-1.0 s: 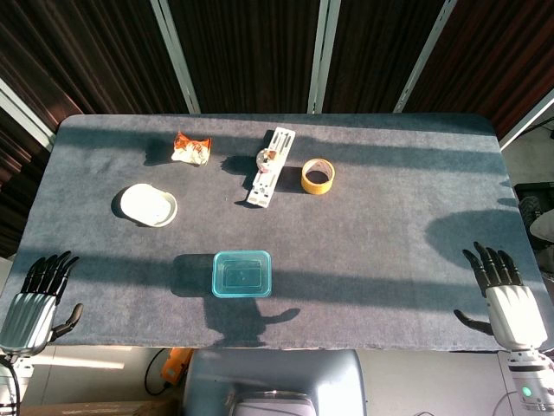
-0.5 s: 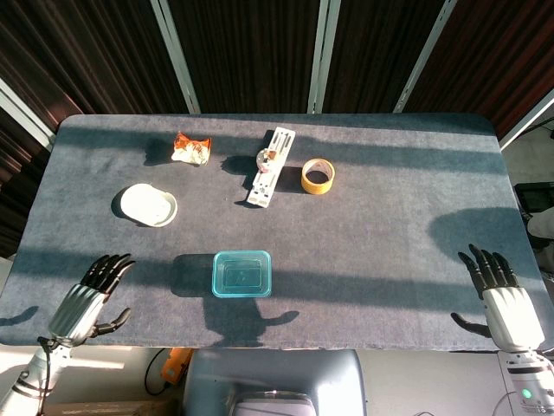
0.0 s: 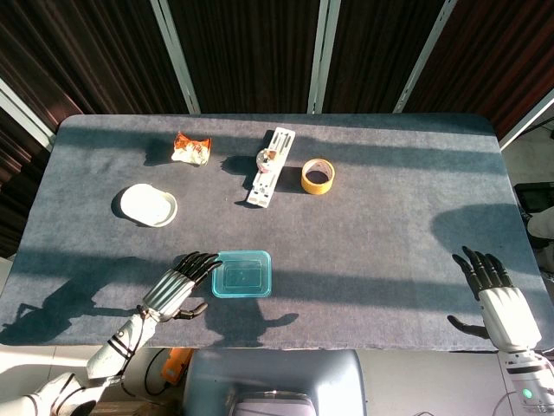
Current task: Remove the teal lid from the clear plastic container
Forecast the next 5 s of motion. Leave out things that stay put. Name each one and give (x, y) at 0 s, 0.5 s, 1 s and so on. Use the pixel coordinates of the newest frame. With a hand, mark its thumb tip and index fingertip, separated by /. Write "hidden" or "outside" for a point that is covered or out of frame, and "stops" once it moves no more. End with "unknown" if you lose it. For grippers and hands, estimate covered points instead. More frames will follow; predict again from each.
teal lid: (241, 274) (241, 274) (243, 274) (251, 276) (259, 276) (262, 282) (265, 284) stops
clear plastic container: (241, 275) (241, 275) (243, 275) (251, 277) (259, 276) (262, 283) (265, 285) stops
left robot hand: (206, 304)/(222, 262) (226, 300)/(244, 258) (233, 299)/(252, 256) (238, 304)/(259, 257) (245, 303)/(266, 256) (252, 308)/(269, 263) (252, 311)/(272, 266) (254, 313)/(271, 269) stops
right robot hand: (448, 317)/(453, 255) (449, 318)/(455, 256) (444, 319)/(447, 257) (413, 320)/(403, 261) (345, 308)/(336, 292) (314, 306)/(305, 294) (303, 309)/(291, 296) (294, 310)/(282, 298) (291, 315)/(279, 303) stops

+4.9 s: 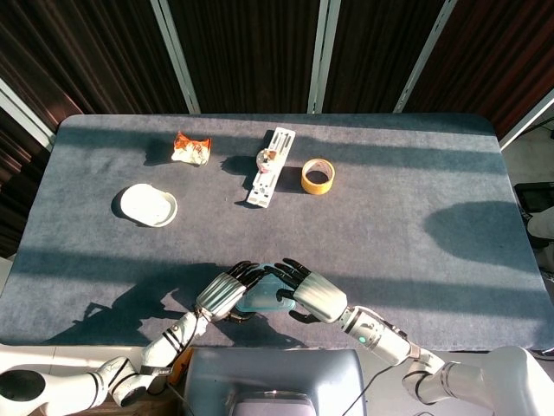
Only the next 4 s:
teal lid: (266, 288) (267, 287) (267, 287) (268, 290) (270, 290) (272, 283) (324, 242) (331, 252) (336, 257)
left robot hand: (255, 314)/(271, 270) (255, 314)/(273, 271) (255, 314)/(273, 273) (256, 317)/(274, 275) (258, 322)/(278, 279) (257, 305)/(275, 264) (207, 285)/(220, 244) (163, 289)/(171, 245) (136, 291)/(141, 245)
right robot hand: (290, 312)/(280, 300) (290, 310)/(280, 297) (289, 303)/(279, 290) (288, 301)/(280, 291) (287, 305)/(282, 297) (290, 299)/(285, 290) (338, 257)/(336, 251) (360, 285)/(343, 252) (373, 302)/(347, 252)

